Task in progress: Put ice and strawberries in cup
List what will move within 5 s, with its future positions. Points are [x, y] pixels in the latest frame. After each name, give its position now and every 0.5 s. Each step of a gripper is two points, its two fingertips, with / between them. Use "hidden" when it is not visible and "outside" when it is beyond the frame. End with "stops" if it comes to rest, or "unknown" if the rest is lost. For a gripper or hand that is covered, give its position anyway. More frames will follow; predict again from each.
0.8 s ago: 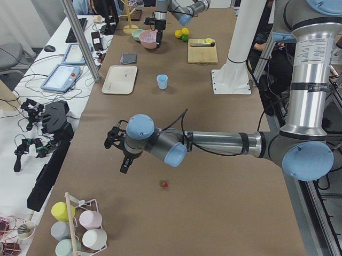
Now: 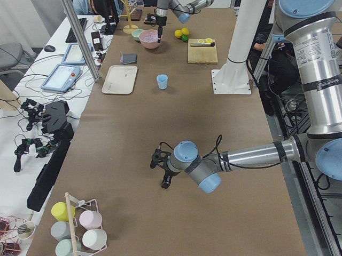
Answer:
robot's left gripper: [163, 184]/[168, 168] [159, 187]/[165, 172] [158, 189]/[163, 174] [160, 189]/[166, 175] [161, 189]/[167, 176] [162, 189]/[166, 180] [156, 181]/[158, 176] [129, 147]/[132, 141] [135, 92]/[136, 87] [152, 71]/[152, 66] [158, 72]/[158, 68]

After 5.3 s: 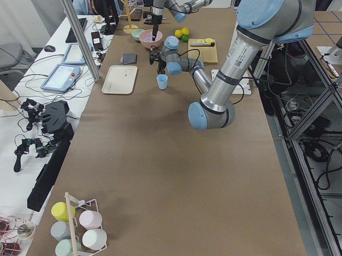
robot's left gripper: [159, 75]/[159, 71] [160, 79]/[160, 73] [157, 78]/[157, 67] [136, 88]/[142, 77] [124, 122]/[131, 110] [118, 156]/[125, 141] [128, 191]/[136, 171] [137, 190]/[142, 170] [139, 187]/[144, 168] stops
robot's right gripper: [154, 42]/[155, 39] [154, 42]/[155, 39] [152, 40]/[154, 37] [153, 30]/[154, 27] [160, 17]/[160, 13] [168, 5]/[167, 1] [170, 2]/outside [169, 1]/outside [168, 1]/outside [167, 4]/outside [167, 5]/[168, 0]

